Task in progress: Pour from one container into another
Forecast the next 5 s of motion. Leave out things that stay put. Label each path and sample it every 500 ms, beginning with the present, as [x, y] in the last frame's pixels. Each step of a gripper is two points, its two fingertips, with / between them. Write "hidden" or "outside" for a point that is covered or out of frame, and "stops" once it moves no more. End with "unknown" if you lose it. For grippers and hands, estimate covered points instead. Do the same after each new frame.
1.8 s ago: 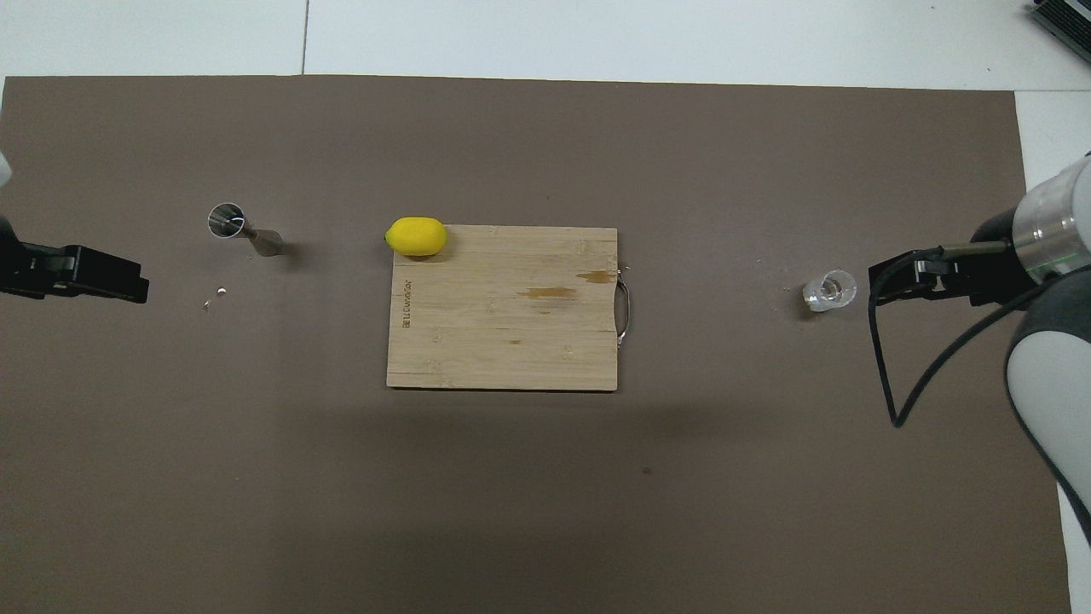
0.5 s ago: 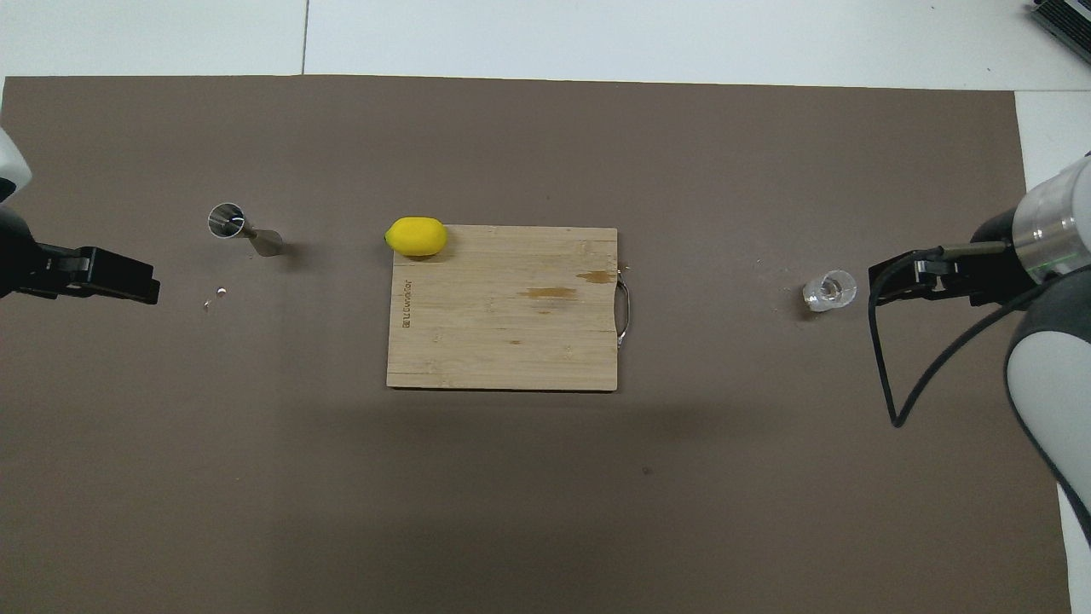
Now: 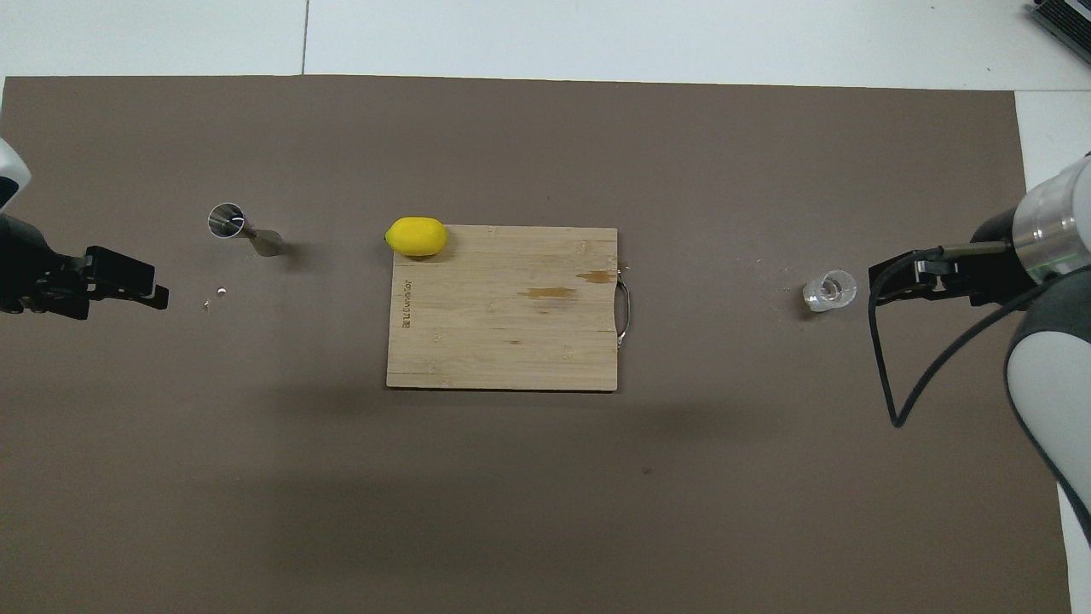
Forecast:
robot's left gripper: [160, 298]/[85, 309] [176, 269]/[128, 314] [155, 222]/[161, 295] [166, 216]/[200, 274] [196, 212]/[234, 261] [196, 208]/[239, 251] [201, 203]/[246, 243] [205, 203]/[249, 238] [209, 204]/[249, 235] [209, 202]/[247, 231] [219, 205]/[244, 223]

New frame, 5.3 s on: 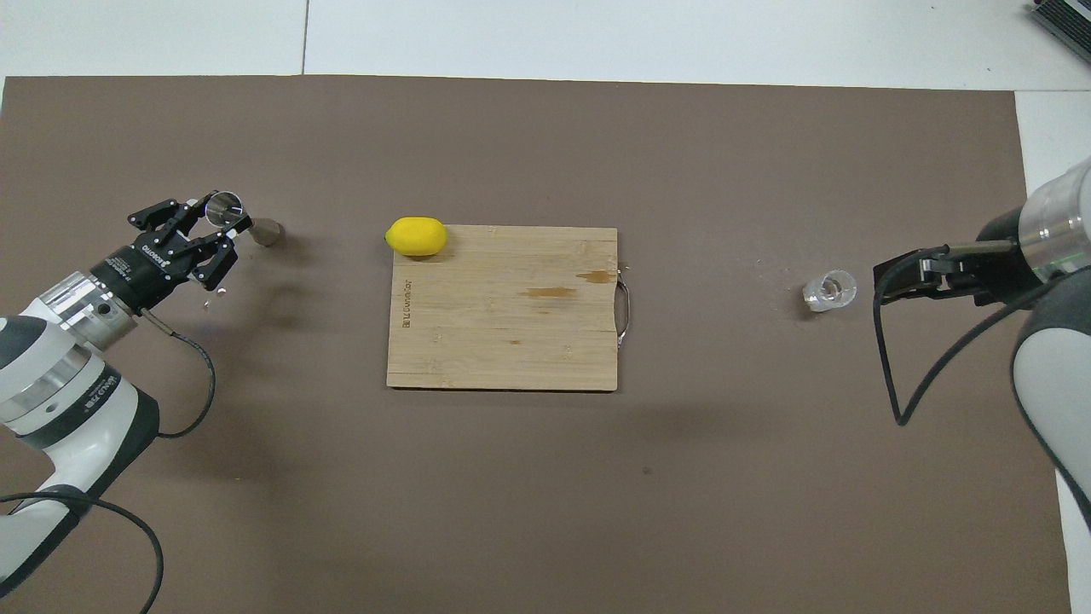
metal jigger: [242, 218] [329, 191] [448, 209] [525, 225] [568, 220] [590, 235] [591, 246] [589, 253] stops
robot's left gripper: [218, 194]/[243, 214] [315, 158]/[338, 184] [454, 186]/[478, 214] [509, 194]/[534, 221] [564, 187]/[587, 213] [586, 210]/[608, 236] [585, 221]/[607, 247] [584, 225]/[608, 254] [571, 225]/[609, 275] [575, 213]/[613, 272] [508, 173]/[546, 238]
robot's right gripper: [974, 295]/[881, 294] [974, 295]/[881, 294] [974, 295]/[881, 294] [976, 294]/[883, 293] [997, 294]/[904, 290] [997, 295]/[904, 290] [997, 295]/[904, 290] [997, 294]/[904, 290] [1001, 290]/[909, 278] [980, 272]/[896, 238] [980, 264]/[923, 205]

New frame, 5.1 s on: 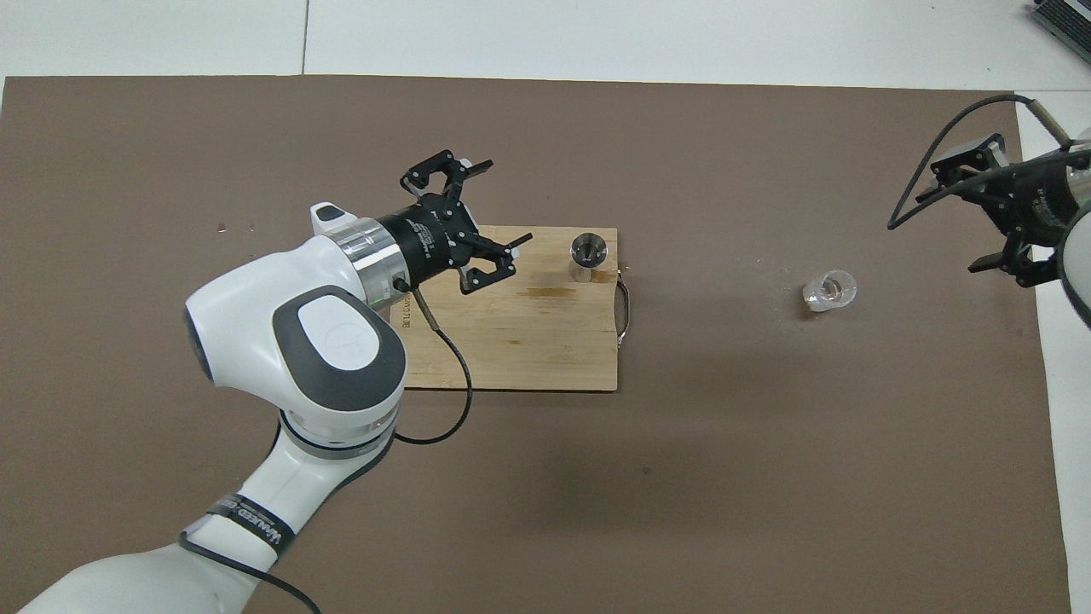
small clear glass: [829, 292] [829, 292] [829, 292] [829, 292] [829, 292] [829, 292] [829, 292] [829, 292] [829, 292] [824, 264] [767, 233]
robot's left gripper: [475, 157]/[513, 224] [317, 110]/[342, 184] [260, 168]/[240, 234] [251, 212]/[194, 254] [208, 264]/[130, 278] [159, 303]/[66, 314] [147, 306]/[53, 313] [151, 306]/[56, 313] [151, 294]/[57, 300] [178, 294]/[84, 296] [150, 291]/[56, 296]
robot's right gripper: [972, 260]/[924, 196] [943, 255]/[917, 190] [903, 263]/[884, 203] [878, 267]/[862, 211] [871, 294]/[858, 239] [861, 310]/[849, 254] [841, 318]/[832, 261] [835, 316]/[828, 259] [817, 311]/[814, 270] [812, 283]/[810, 250] [747, 252]/[748, 217]

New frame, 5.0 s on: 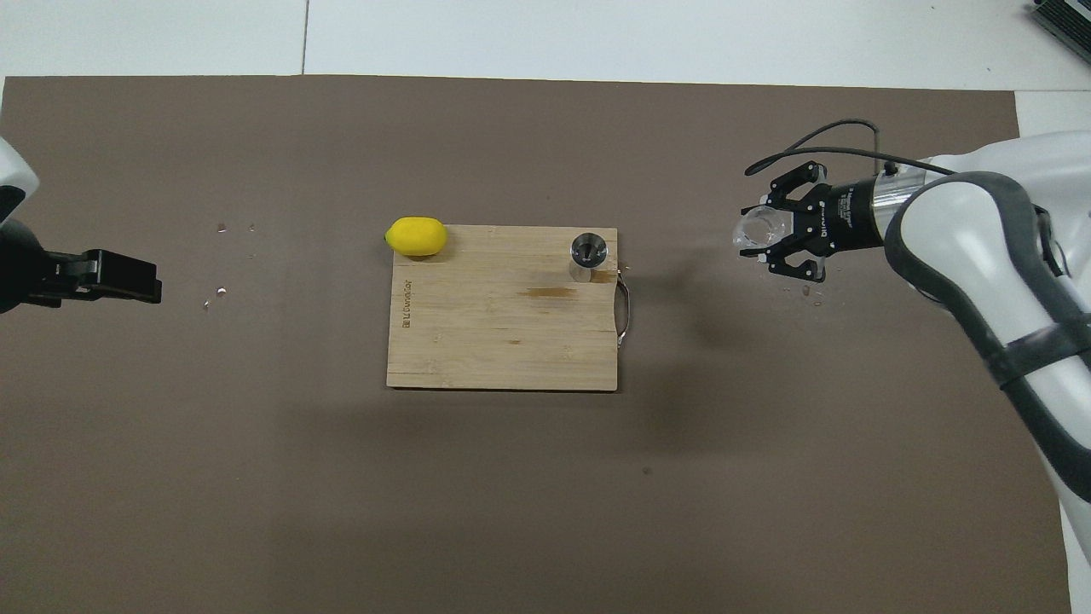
small clear glass: [762, 230] [722, 227] [675, 225] [646, 225] [632, 225] hidden hidden hidden hidden hidden [633, 224]
robot's right gripper: [743, 252]/[743, 216] [712, 251]/[710, 215] [674, 249]/[670, 212] [649, 244]/[643, 207] [641, 242]/[631, 206] [629, 240]/[617, 205] [625, 241]/[609, 208] [626, 237]/[609, 205] [625, 239]/[607, 207] [624, 251]/[609, 218] [639, 246]/[631, 211]

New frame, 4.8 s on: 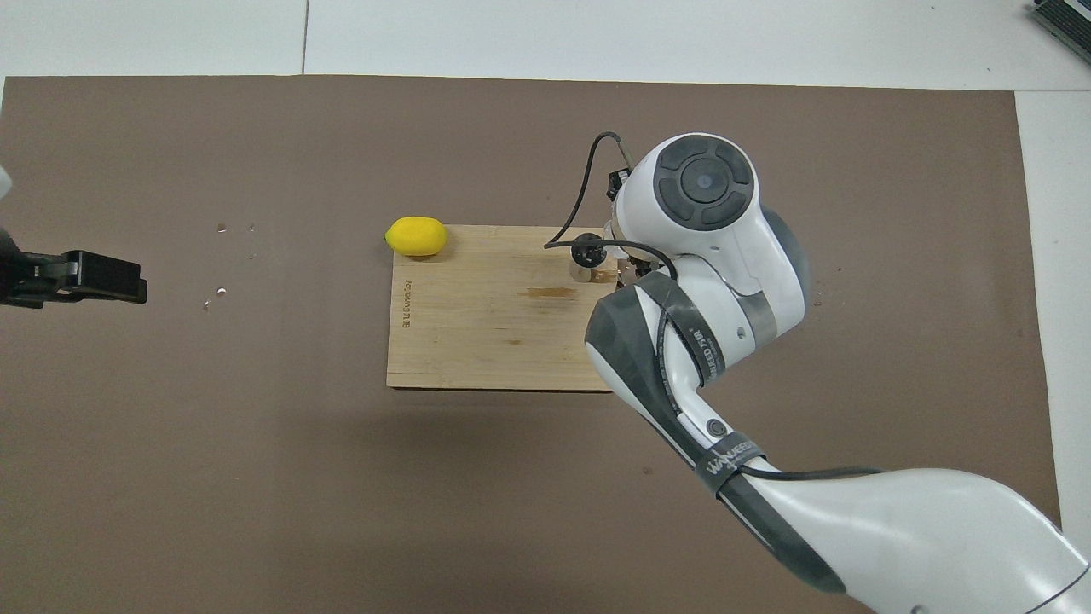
small clear glass: [624, 229] [647, 221] [749, 236] [798, 273] [824, 296] [835, 313] stops
robot's right gripper: [632, 253]/[621, 219] [648, 242]/[644, 206] [732, 252]/[732, 219] [782, 294]/[780, 262] [810, 315]/[807, 284] [819, 330]/[817, 299] [850, 328]/[847, 279] [879, 322]/[872, 263] [855, 337]/[813, 286] [889, 323]/[824, 292] [962, 296]/[874, 281]

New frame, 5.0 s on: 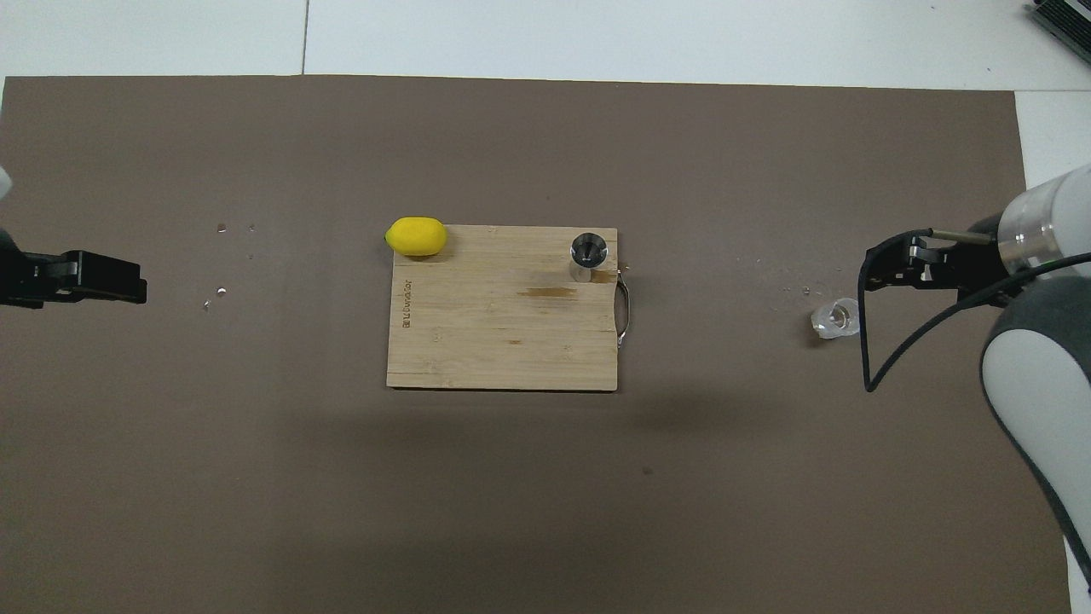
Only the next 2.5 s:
robot's right gripper: [959, 297]/[872, 281] [973, 301]/[872, 294] [977, 302]/[876, 295] [998, 302]/[898, 293] [1002, 302]/[901, 292] [1017, 303]/[916, 291]

